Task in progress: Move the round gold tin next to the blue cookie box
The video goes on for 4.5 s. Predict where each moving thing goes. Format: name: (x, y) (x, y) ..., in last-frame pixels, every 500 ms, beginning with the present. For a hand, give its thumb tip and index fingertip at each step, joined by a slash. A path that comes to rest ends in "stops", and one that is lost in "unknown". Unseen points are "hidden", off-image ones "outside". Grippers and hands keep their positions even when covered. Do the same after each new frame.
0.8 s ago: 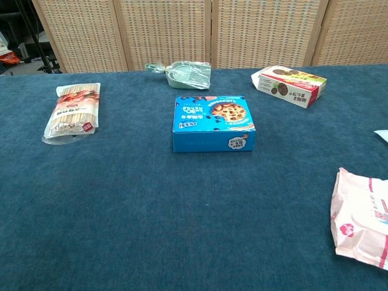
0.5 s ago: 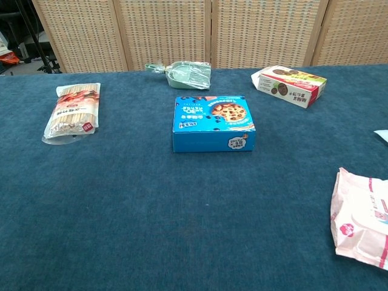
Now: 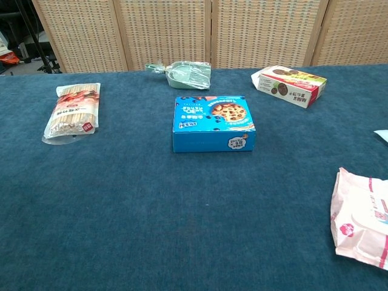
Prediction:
round gold tin: hidden hidden hidden hidden (7, 122) (118, 116) (199, 143) (231, 165) (221, 167) (220, 166)
robot hand: outside outside outside outside (0, 141)/(21, 102) (108, 136)/(141, 99) (189, 165)/(221, 129) (225, 186)/(250, 155) (212, 185)/(243, 141) (206, 184)/(250, 114)

